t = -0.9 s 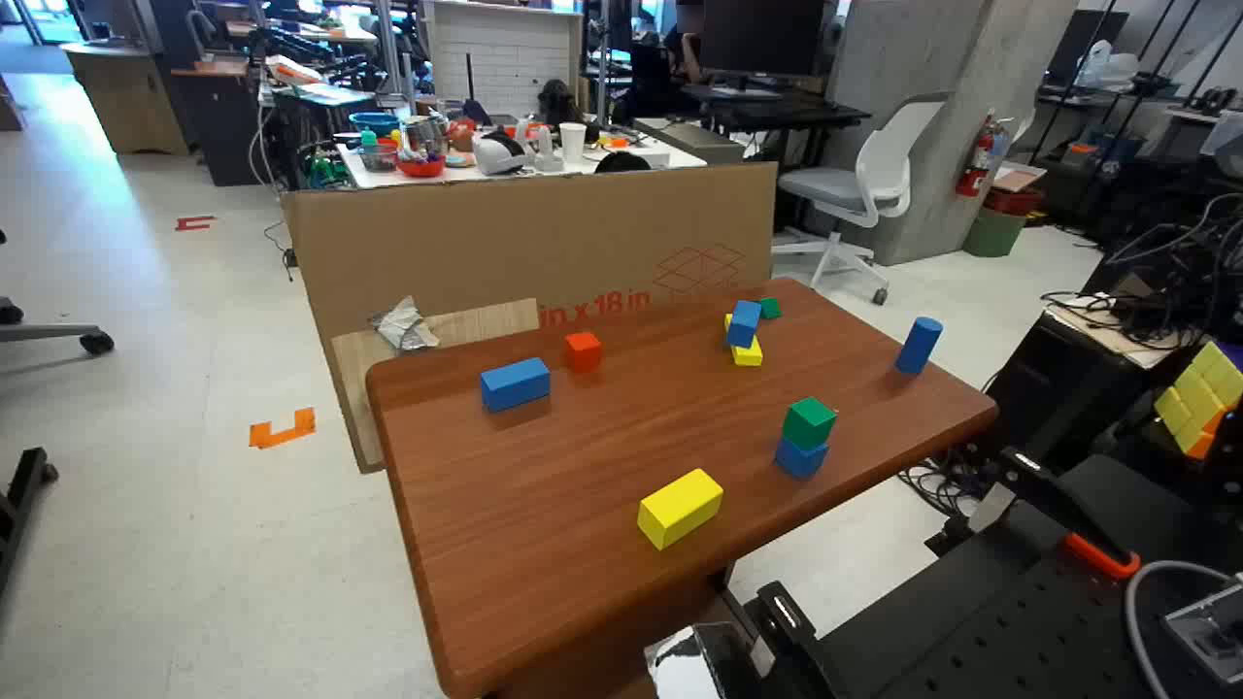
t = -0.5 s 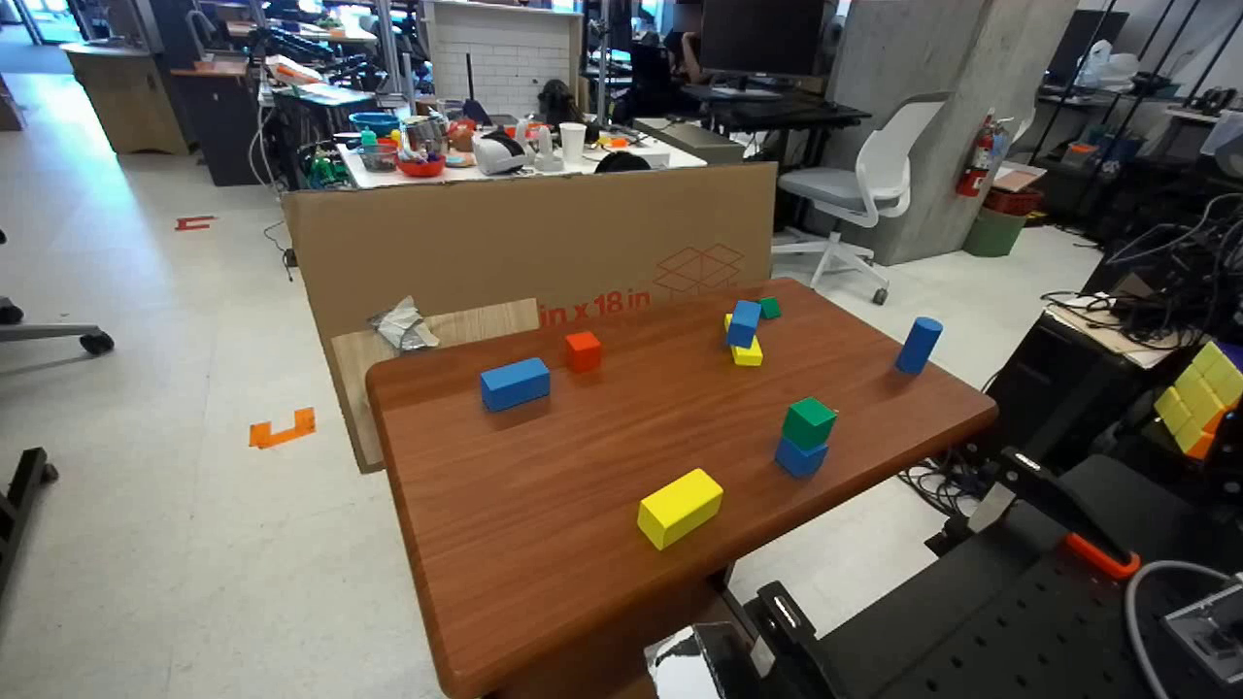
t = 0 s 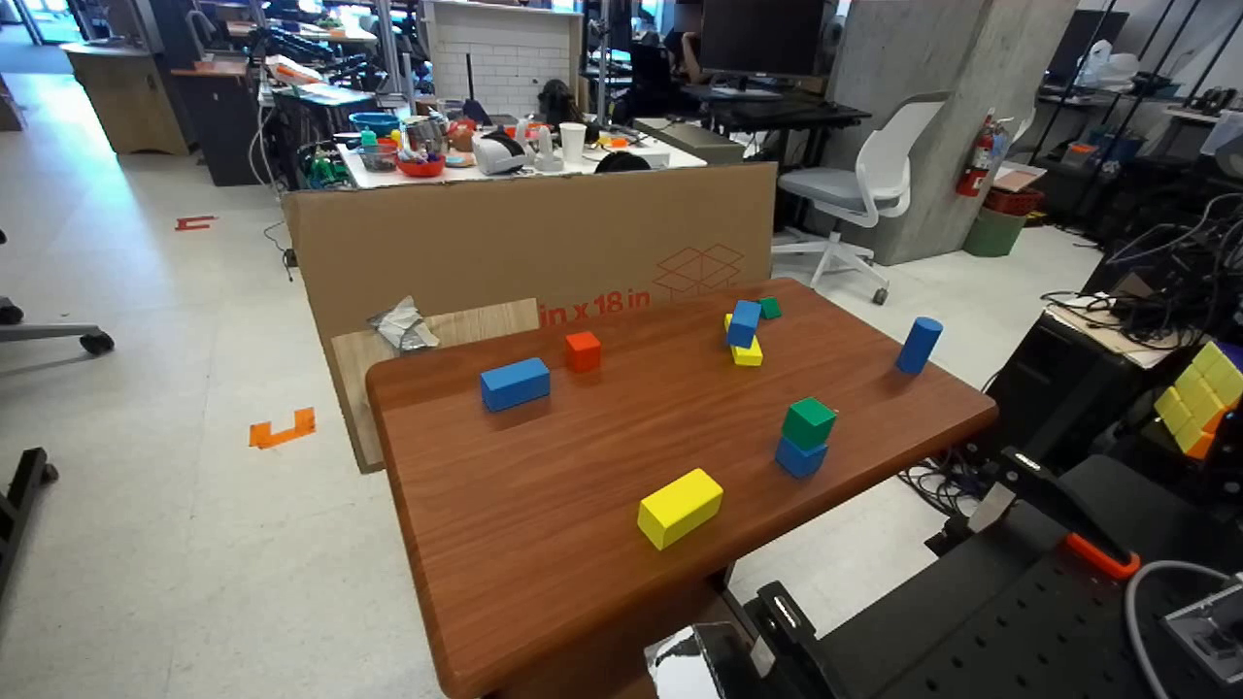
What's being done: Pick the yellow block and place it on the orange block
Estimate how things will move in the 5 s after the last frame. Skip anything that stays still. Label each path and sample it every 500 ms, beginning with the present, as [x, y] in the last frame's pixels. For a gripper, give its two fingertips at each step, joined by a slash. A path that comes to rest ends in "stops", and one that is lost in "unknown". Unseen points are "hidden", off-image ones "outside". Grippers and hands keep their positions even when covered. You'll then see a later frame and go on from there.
yellow rectangular block: [680, 509] [680, 509] [680, 509] [680, 509] [680, 509] [680, 509] [680, 509] [680, 509] [679, 506] [678, 502] [670, 478]
black two-finger gripper: outside [1010, 287]/[1097, 233] [843, 357]/[931, 295] [665, 432]/[752, 361] [634, 474]/[722, 405] [640, 502]/[728, 437] [643, 506]/[734, 446] [647, 511]/[741, 456] [648, 516]/[737, 467] [647, 523]/[724, 480] [639, 507]/[708, 470]

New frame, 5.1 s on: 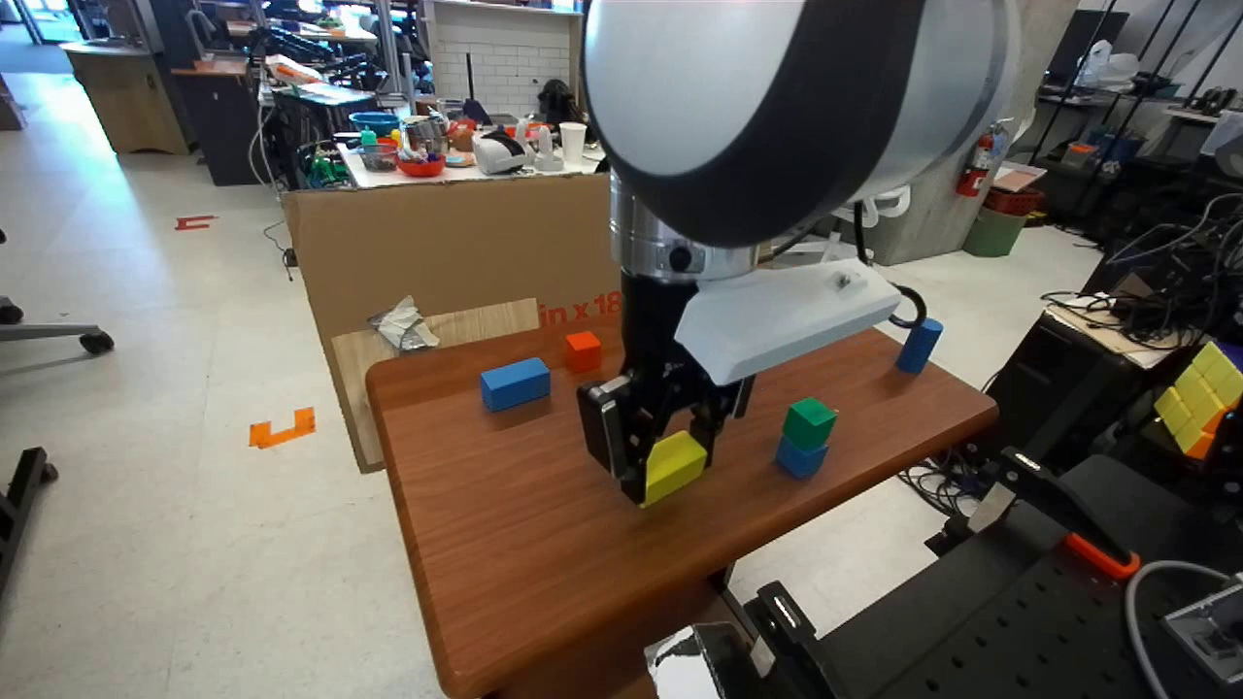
yellow rectangular block: [666, 468] [629, 355] [596, 286] [583, 287] [586, 302] [589, 314] [591, 323] stops
black two-finger gripper: [635, 497]/[705, 460] [593, 376]/[666, 352] [560, 303]/[632, 287] [548, 302]/[617, 288] [553, 316]/[620, 303] [557, 328]/[622, 314] [559, 336]/[624, 323] [561, 342]/[626, 328] [550, 313]/[628, 295] [539, 284]/[631, 262] [532, 266]/[633, 243]

